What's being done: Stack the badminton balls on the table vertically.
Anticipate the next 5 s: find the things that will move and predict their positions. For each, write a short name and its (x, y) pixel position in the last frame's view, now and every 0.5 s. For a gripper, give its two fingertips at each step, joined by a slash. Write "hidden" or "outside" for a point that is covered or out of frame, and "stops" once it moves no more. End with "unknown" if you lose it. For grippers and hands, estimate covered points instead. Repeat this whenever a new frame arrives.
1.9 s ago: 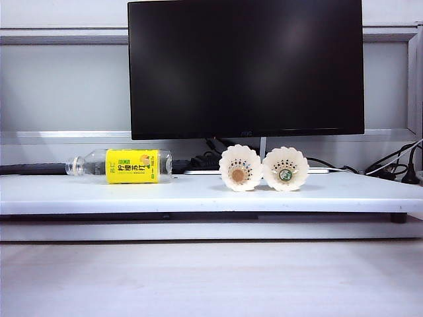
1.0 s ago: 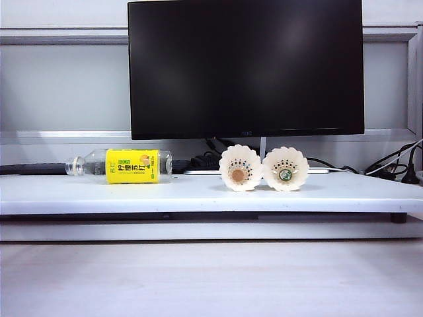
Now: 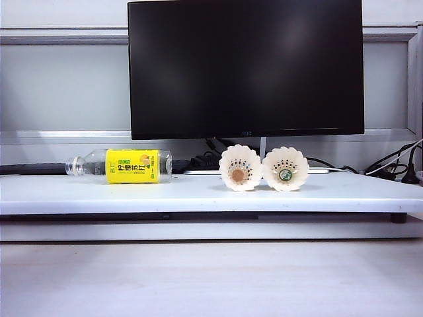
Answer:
robot's left gripper: outside outside outside outside outside outside outside/(17, 46) outside/(16, 76) outside/(38, 63) stops
robot's right gripper: outside outside (417, 112)/outside (410, 86)/(417, 110) (411, 49)/(417, 77) (394, 11)/(401, 37) (315, 41)/(323, 58) (290, 84)/(301, 95) (287, 135)/(307, 148) (279, 138)/(299, 151) (279, 137)/(301, 146)

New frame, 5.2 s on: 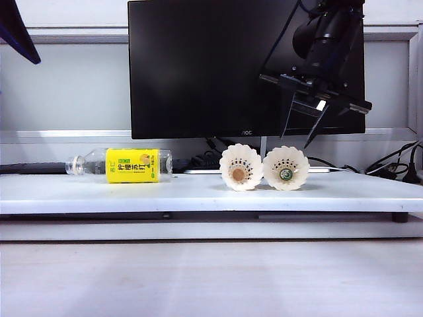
white shuttlecock with green inner label: (286, 169) (286, 169) (286, 169) (286, 169) (286, 169) (286, 169) (286, 169) (286, 169) (285, 169) (290, 159) (296, 138)
robot's right gripper: (281, 139)/(304, 147) (275, 148)/(298, 156) (280, 151)/(303, 158) (273, 168)/(296, 174) (270, 171)/(292, 178) (273, 174)/(294, 180) (274, 174)/(291, 179) (274, 180)/(292, 185) (271, 180)/(287, 184) (273, 162)/(286, 164) (279, 140)/(291, 142)

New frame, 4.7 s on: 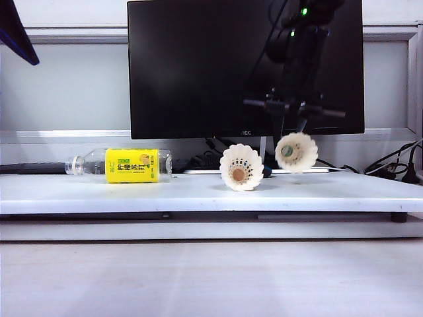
white shuttlecock with green inner label: (295, 153) (297, 130) (291, 96) (301, 35) hidden hidden (393, 34) (365, 76) (322, 139) (319, 153) (318, 160)
robot's left gripper: outside/(35, 65) outside/(32, 70) outside/(36, 67) outside/(36, 67) outside/(36, 68) outside/(35, 73) outside/(35, 73) outside/(33, 75) outside/(31, 76) outside/(22, 83) outside/(21, 84)
robot's right gripper: (278, 154)/(290, 156) (279, 129)/(291, 131) (269, 91)/(281, 92) (279, 23)/(290, 25) outside outside outside (330, 56)/(345, 59) (312, 111)/(326, 114) (310, 129)/(324, 131) (308, 135)/(323, 137)

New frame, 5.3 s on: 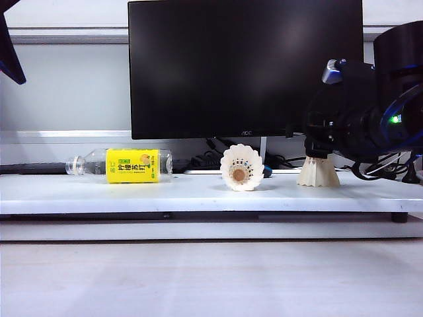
robot's left gripper: outside/(21, 84) outside/(22, 83) (22, 82)/(55, 51) (54, 55)/(76, 16) (61, 47)/(79, 8) (65, 62)/(84, 26) (98, 84)/(115, 47) (115, 83)/(135, 50) (116, 83)/(135, 50) (114, 86)/(134, 52) (112, 87)/(132, 53)
robot's right gripper: (307, 145)/(325, 147) (300, 102)/(328, 106) (275, 52)/(302, 62) (253, 56)/(278, 71) (228, 94)/(252, 110) (234, 122)/(261, 137) (234, 137)/(260, 151) (229, 151)/(256, 165) (217, 152)/(243, 166) (228, 165)/(256, 175) (227, 167)/(255, 175)

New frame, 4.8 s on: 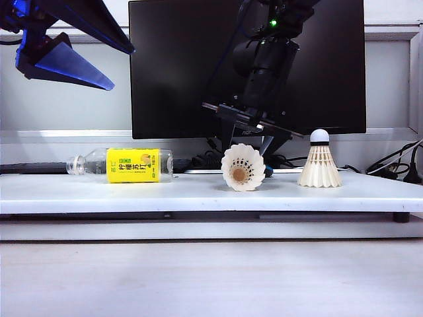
white shuttlecock with brown inner cork: (243, 168) (245, 168) (250, 167) (244, 154) (249, 94) (275, 11) hidden hidden hidden (410, 2) (372, 38)
robot's left gripper: (113, 87)/(133, 52) (111, 89)/(132, 54) (111, 89)/(131, 54) (111, 90)/(131, 55) (111, 90)/(131, 55) (111, 90)/(131, 55) (111, 89)/(131, 55) (115, 85)/(134, 47) (117, 84)/(136, 46) (122, 83)/(140, 43) (121, 85)/(139, 45)
robot's right gripper: (225, 165)/(253, 175) (229, 176)/(258, 184) (232, 180)/(248, 184) (228, 175)/(243, 179) (222, 96)/(234, 101) (254, 6)/(267, 9) outside outside outside outside outside

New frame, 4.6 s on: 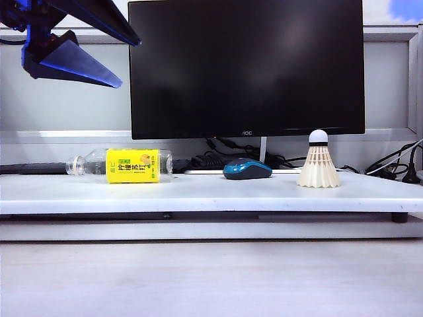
white shuttlecock with green inner label: (319, 162) (319, 162) (323, 162) (342, 162) stops
white shuttlecock with brown inner cork: (410, 2) (360, 49) (323, 89) (334, 105) (339, 97) (342, 115) (338, 138) (338, 143) stops
robot's left gripper: (121, 84)/(139, 44) (118, 88)/(137, 51) (107, 99)/(128, 64) (104, 102)/(124, 66) (104, 102)/(124, 66) (104, 103)/(124, 67) (103, 104)/(122, 68) (95, 110)/(117, 80) (72, 63)/(99, 39) outside outside
robot's right gripper: outside (325, 6)/(341, 12) (301, 68)/(317, 70) (318, 82)/(333, 83) (323, 75)/(339, 75) (328, 99)/(344, 99) (325, 123)/(340, 123) (319, 119)/(347, 120) (339, 11)/(371, 16) outside outside

